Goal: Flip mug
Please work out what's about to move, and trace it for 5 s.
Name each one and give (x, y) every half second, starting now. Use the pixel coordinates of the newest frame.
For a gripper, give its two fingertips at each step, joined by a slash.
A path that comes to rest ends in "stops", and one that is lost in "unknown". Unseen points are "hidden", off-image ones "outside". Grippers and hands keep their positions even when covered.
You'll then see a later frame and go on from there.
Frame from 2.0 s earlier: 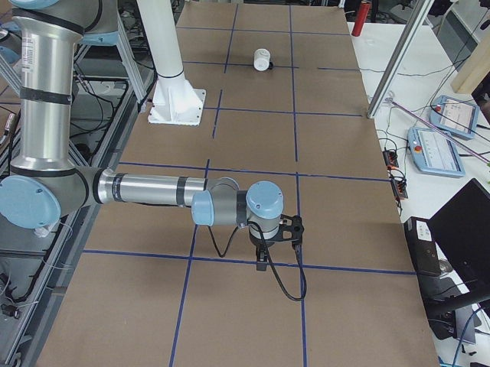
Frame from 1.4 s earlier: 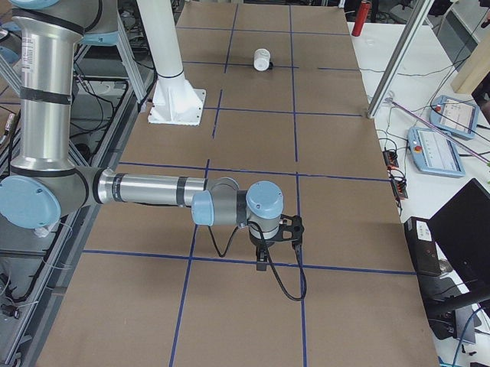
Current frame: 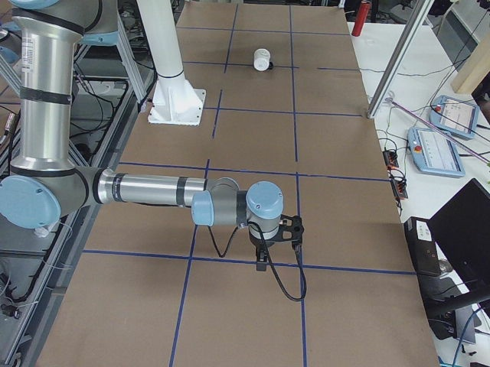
robot's left gripper: outside/(269, 3) (271, 1)/(270, 3) (272, 3)/(271, 4) (271, 14)/(271, 15) (269, 21)/(269, 19) (271, 30)/(272, 25) (272, 36)/(273, 29) (266, 44)/(269, 37) (264, 50)/(267, 43) (263, 54)/(266, 48) (263, 58)/(266, 51)

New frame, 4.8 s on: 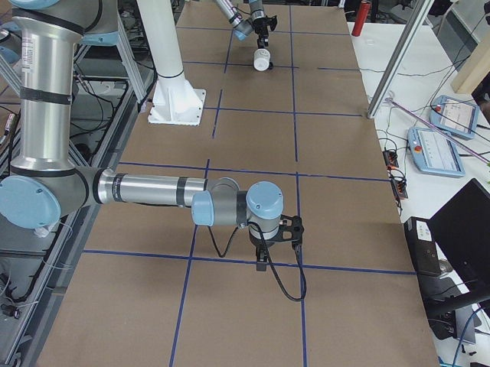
white mug with black handle: (263, 60) (263, 59) (263, 59) (263, 59) (268, 62) (273, 65) (278, 69) (274, 81) (270, 93) (267, 101) (266, 102)
robot's left gripper: (263, 56)/(266, 50) (264, 60)/(267, 53) (265, 62)/(267, 56) (265, 59)/(266, 59) (265, 54)/(266, 53) (275, 55)/(275, 55) (283, 73)/(284, 73) (278, 90)/(279, 90) (277, 103)/(277, 104) (272, 106)/(273, 107) (271, 109)/(272, 109)

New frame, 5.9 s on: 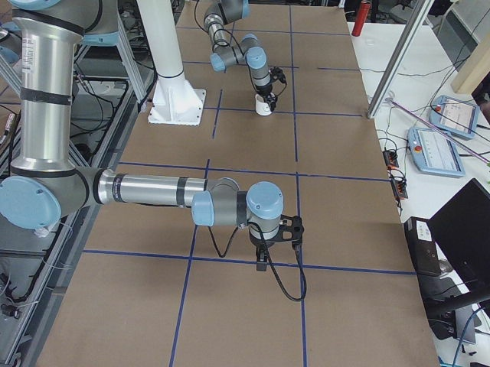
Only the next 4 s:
robot's left gripper: (267, 105)/(271, 112) (266, 91)/(272, 102) (275, 72)/(281, 82) (293, 47)/(296, 57) (302, 19)/(301, 29) outside outside stops

